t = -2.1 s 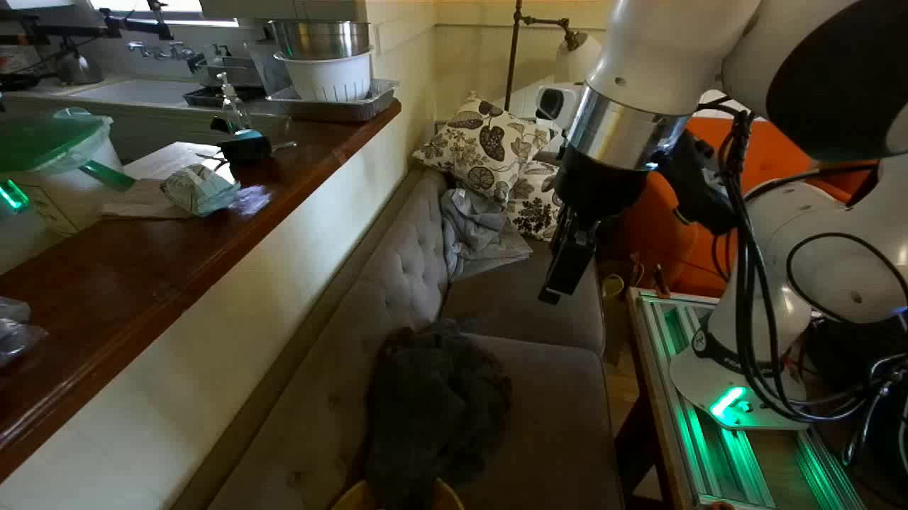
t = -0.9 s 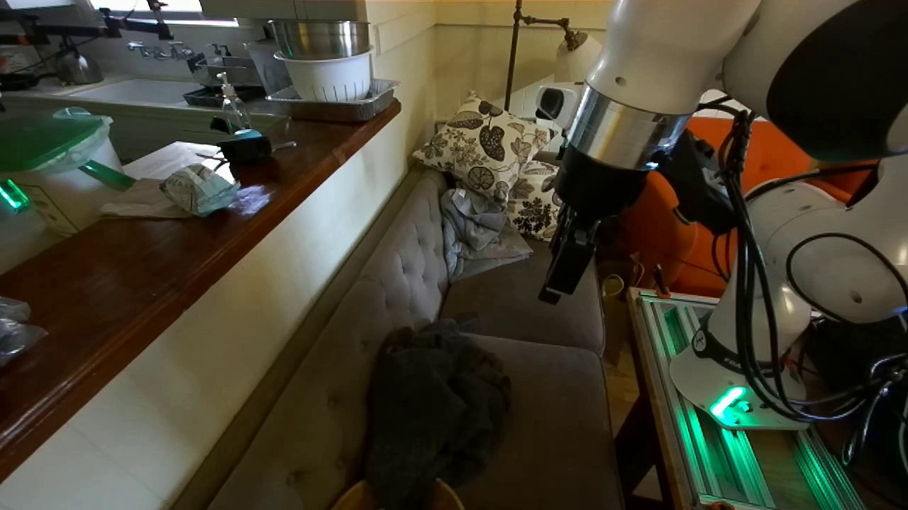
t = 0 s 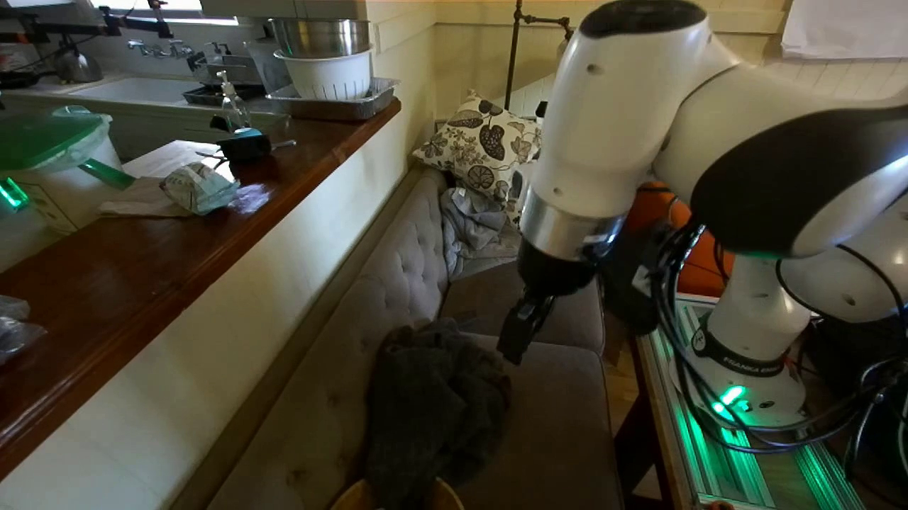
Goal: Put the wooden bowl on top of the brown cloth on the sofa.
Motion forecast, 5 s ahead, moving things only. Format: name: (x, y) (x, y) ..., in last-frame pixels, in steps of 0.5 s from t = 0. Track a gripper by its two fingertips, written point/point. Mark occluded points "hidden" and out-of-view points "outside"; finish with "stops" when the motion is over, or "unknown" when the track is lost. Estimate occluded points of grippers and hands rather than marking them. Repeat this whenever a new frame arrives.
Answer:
gripper: (541, 309)/(512, 354) (491, 380)/(456, 415) (497, 426)/(465, 462) (488, 426)/(450, 452) (499, 466)/(456, 480) (493, 497)/(450, 509) (489, 498)/(447, 507) outside outside outside outside

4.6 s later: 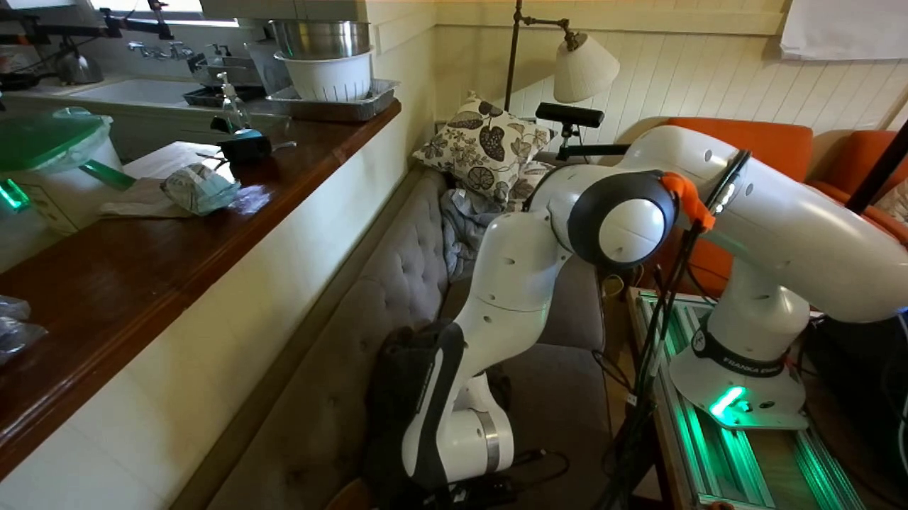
wooden bowl: (390, 509) (386, 506) (387, 497) (397, 478) (407, 459) (413, 406) (415, 331) (421, 323) (424, 353) (421, 358) (435, 364)
black remote control: hidden hidden hidden hidden (418, 460) (420, 415) (422, 339) (429, 332) (431, 362) (427, 367) (439, 372)
gripper: outside outside (450, 476)/(442, 476) (466, 459)/(459, 458) (485, 441)/(478, 439) (482, 435)/(474, 433) (464, 348)/(459, 344) (485, 322)/(479, 318) (486, 371)/(480, 368) (472, 364)/(467, 360) (491, 384)/(484, 381)

